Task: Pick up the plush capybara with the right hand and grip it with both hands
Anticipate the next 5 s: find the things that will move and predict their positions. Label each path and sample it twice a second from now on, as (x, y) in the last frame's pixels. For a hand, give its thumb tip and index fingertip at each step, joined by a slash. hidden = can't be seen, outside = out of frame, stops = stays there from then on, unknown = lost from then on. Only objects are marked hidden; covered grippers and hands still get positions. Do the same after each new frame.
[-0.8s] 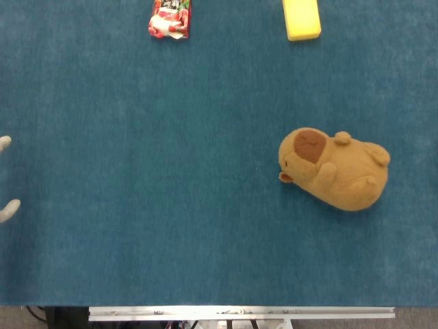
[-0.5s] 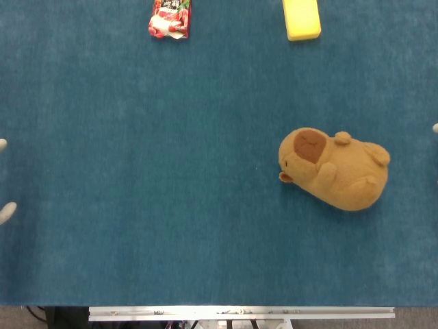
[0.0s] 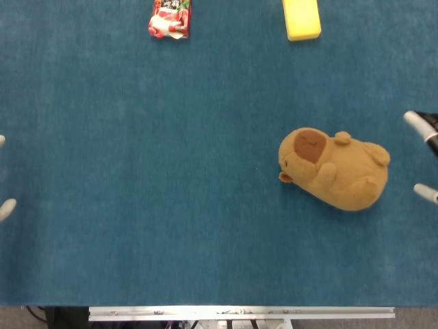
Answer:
brown plush capybara: (335, 169) (335, 169) (335, 169) (336, 170) (337, 169) (336, 160) (319, 149) (290, 148) (268, 149) (255, 148) (247, 146)
left robot hand: (14, 202)/(3, 138) (15, 202)/(5, 138) (13, 206)/(3, 143) (11, 209)/(1, 147) (11, 210)/(2, 148) (15, 206)/(4, 144) (38, 189)/(19, 122) (93, 161)/(68, 96) (148, 146)/(130, 91) (179, 152)/(168, 96) (193, 162)/(183, 98)
right robot hand: (416, 187)/(407, 115) (397, 208)/(369, 146) (380, 208)/(352, 152) (365, 207)/(339, 158) (363, 201)/(341, 162) (364, 195)/(342, 155) (353, 185)/(327, 146) (328, 180)/(298, 145) (308, 177)/(275, 147) (296, 174)/(262, 146) (287, 172)/(255, 144)

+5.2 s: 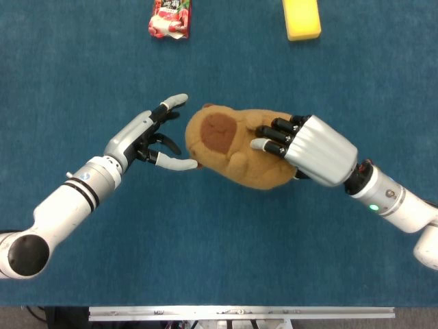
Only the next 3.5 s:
brown plush capybara: (244, 146) (236, 149) (236, 148) (236, 147) (232, 146) (228, 144) (220, 140) (212, 138)
left robot hand: (196, 164)/(186, 97) (198, 162)/(195, 109) (202, 161)/(200, 111) (210, 164)/(203, 112) (210, 157)/(199, 113) (206, 149)/(193, 111) (197, 140)/(182, 106) (190, 137)/(173, 105)
right robot hand: (285, 172)/(252, 144) (276, 173)/(244, 146) (276, 172)/(243, 145) (273, 170)/(240, 143) (270, 169)/(237, 142) (268, 168)/(235, 141) (261, 171)/(222, 137) (264, 175)/(224, 138)

